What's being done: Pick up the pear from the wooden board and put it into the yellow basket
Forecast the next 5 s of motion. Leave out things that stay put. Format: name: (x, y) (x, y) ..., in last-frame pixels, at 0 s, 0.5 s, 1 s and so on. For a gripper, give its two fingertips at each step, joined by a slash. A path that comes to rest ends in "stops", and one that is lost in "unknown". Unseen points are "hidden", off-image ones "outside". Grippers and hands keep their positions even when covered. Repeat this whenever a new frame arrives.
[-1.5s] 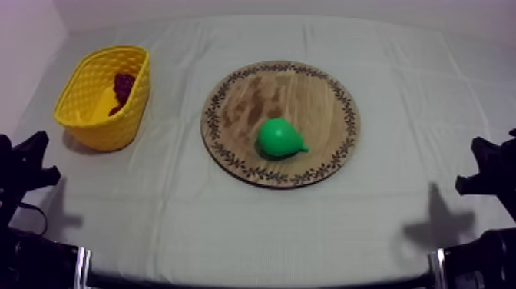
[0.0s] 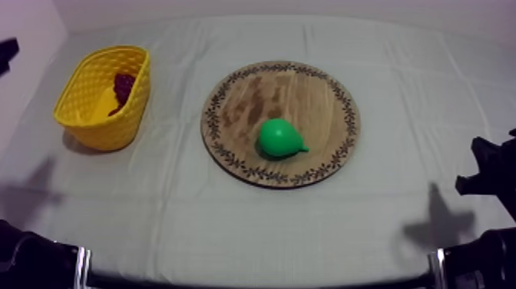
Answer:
robot's left gripper: (19, 49)/(19, 49) outside outside (206, 12)/(206, 12) (260, 63)/(260, 63) (276, 101)/(276, 102) (274, 101)/(276, 105) (243, 78)/(270, 134) (244, 93)/(267, 146) (258, 101)/(279, 150) (261, 112)/(281, 156)

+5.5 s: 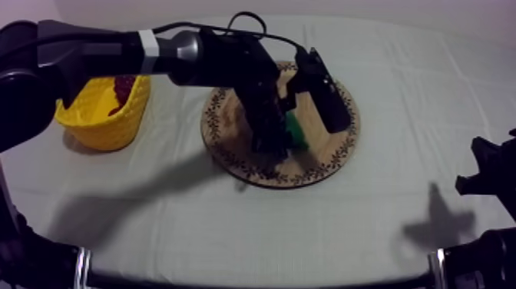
green pear: (283, 131) (282, 127) (281, 128) (280, 132) (243, 122) (184, 103) (133, 82) (93, 59) (90, 84) (91, 94) (102, 107)
robot's left gripper: (261, 114)/(276, 147) (254, 103)/(271, 138) (265, 94)/(277, 141) (277, 113)/(284, 151) (270, 106)/(280, 137) (211, 92)/(230, 121) (118, 60)/(146, 78) (90, 54)/(120, 61) (87, 85)/(114, 92) (77, 83)/(115, 92) (75, 70)/(113, 76)

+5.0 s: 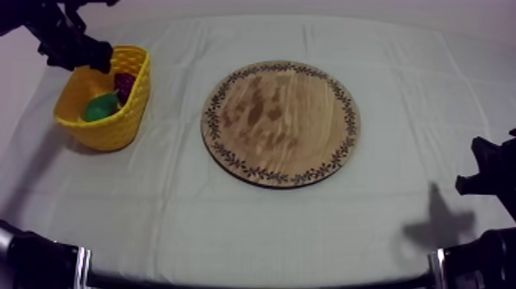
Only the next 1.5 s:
robot's left gripper: (75, 70)/(113, 76) (79, 43)/(86, 43) (41, 49)/(42, 49) (31, 102)/(31, 102)

